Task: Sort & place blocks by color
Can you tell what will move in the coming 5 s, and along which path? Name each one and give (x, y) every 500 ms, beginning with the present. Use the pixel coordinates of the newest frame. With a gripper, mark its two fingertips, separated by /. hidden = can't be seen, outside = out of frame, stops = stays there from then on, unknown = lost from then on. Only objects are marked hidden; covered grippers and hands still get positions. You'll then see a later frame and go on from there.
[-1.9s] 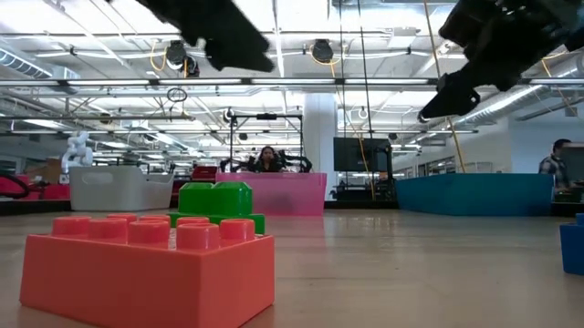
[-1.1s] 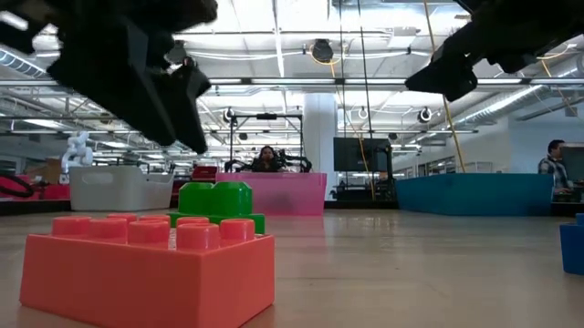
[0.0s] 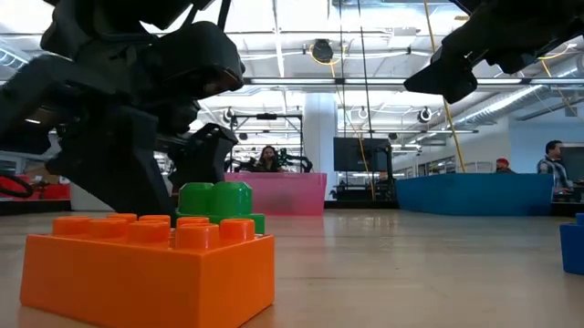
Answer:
green block: (216, 217) (241, 203) (256, 188) (268, 173) (280, 157) hidden hidden hidden hidden hidden hidden
robot's left gripper: (230, 231)/(182, 245) (227, 231)/(209, 236) (283, 153)/(286, 150) (273, 139)/(280, 136) (277, 154)/(285, 153) (276, 163)/(289, 160) (291, 161)/(305, 151) (305, 149)/(303, 141) (328, 144)/(331, 136) (320, 51)/(323, 37) (288, 14)/outside
robot's right gripper: (440, 43)/(406, 82) (440, 45)/(405, 83) (443, 52)/(407, 87) (436, 49)/(403, 83) (442, 46)/(406, 82) (443, 46)/(407, 81) (444, 49)/(408, 84) (468, 95)/(433, 125) (538, 61)/(471, 108) (518, 2)/(460, 56) outside/(521, 101)

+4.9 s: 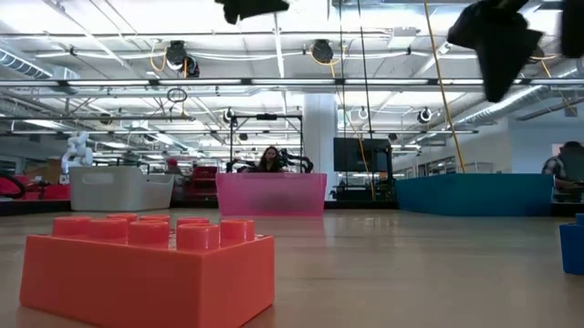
blue block: (579, 246) (579, 246) (579, 246) (579, 246) hidden (541, 224) (541, 224) (541, 224) (541, 224) (548, 222) (505, 154)
robot's left gripper: (290, 7)/outside (281, 16)/(284, 0) (267, 29)/(268, 12) (255, 31)/(249, 11) (247, 30)/(238, 7) (246, 31)/(237, 8) (244, 33)/(234, 10) (243, 31)/(232, 9) (242, 33)/(230, 11) stops
robot's right gripper: (571, 54)/(496, 97) outside/(580, 96) outside outside outside (536, 156)/(556, 166) (534, 161)/(572, 165) (509, 191)/(549, 188) (523, 237)/(565, 232) (553, 241)/(570, 235) (486, 152)/(498, 148)

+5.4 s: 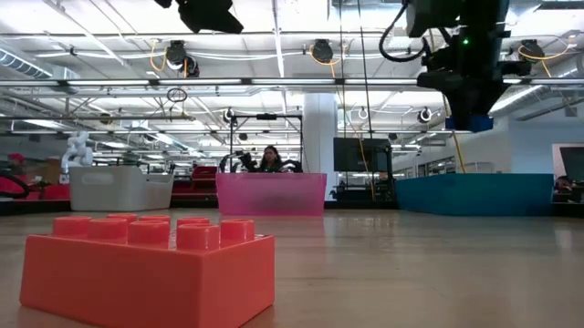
blue block: (469, 123) (449, 133) hidden hidden hidden hidden hidden hidden hidden hidden hidden
robot's left gripper: (243, 31)/(232, 9) (240, 35)/(229, 14) (240, 36)/(227, 16) (235, 44)/(221, 25) (242, 49)/(231, 30) (238, 53)/(227, 32) (234, 58)/(222, 38) stops
robot's right gripper: (463, 126)/(475, 122) (442, 135)/(453, 132) (433, 146)/(449, 142) (423, 141)/(441, 140) (421, 94)/(432, 103) (569, 47)/(578, 78) outside outside outside outside outside

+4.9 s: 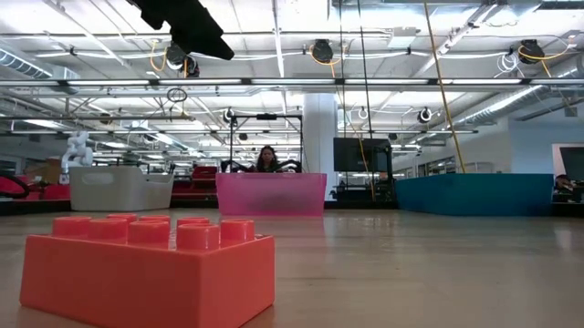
red block: hidden hidden hidden hidden hidden (450, 115) (308, 34) (295, 22) (291, 14) (292, 17) (293, 20)
robot's left gripper: (234, 58)/(223, 38) (234, 58)/(223, 38) (232, 60)/(220, 41) (232, 60)/(220, 41) (232, 60)/(220, 40) (257, 14)/outside outside (274, 17)/outside (291, 15)/outside (303, 19)/outside (303, 16)/outside
robot's right gripper: outside outside outside outside outside (429, 115)/(438, 122) (300, 36)/(306, 47) (288, 18)/(293, 30) (280, 12)/(285, 25) (282, 19)/(287, 31) (282, 19)/(288, 33)

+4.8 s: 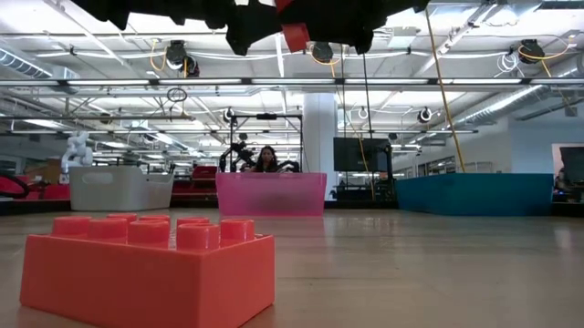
red block: (293, 19) (293, 21) (263, 28) (206, 78) (162, 122) (137, 159) hidden hidden hidden hidden hidden
robot's left gripper: (304, 17)/outside (302, 16)/(300, 1) (275, 25)/(275, 14) (200, 72)/(207, 70) (165, 119)/(174, 121) (139, 161)/(149, 164) (135, 165)/(154, 169) (182, 119)/(192, 109) outside (159, 5)/outside (140, 60)/(76, 24)
robot's right gripper: (282, 20)/(287, 32) (282, 20)/(288, 33) (289, 40)/(296, 54) (291, 38)/(298, 54) (292, 33)/(298, 49) outside/(307, 18) outside/(312, 18) (310, 8)/(313, 29) (323, 47)/(327, 65) outside/(348, 7) outside/(356, 3)

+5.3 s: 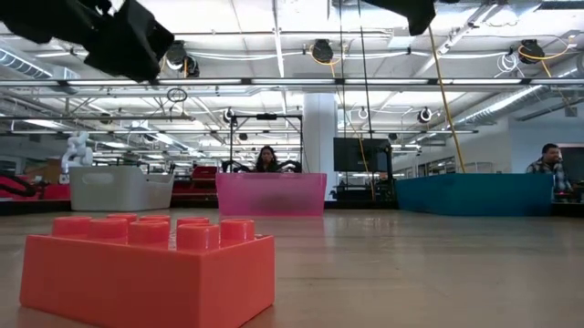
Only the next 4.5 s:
red block: (148, 272) (148, 272) (148, 272) (153, 271) (181, 266) (209, 261) (227, 245) (203, 184) (179, 123) (151, 122)
robot's left gripper: (156, 73)/(90, 36) (195, 123)/(32, 77) (179, 207)/(6, 186) (197, 195)/(36, 180) (184, 221)/(6, 219) (220, 265)/(113, 306) (249, 235)/(220, 247) (251, 85)/(251, 82) (186, 83)/(193, 83) (136, 124)/(144, 128)

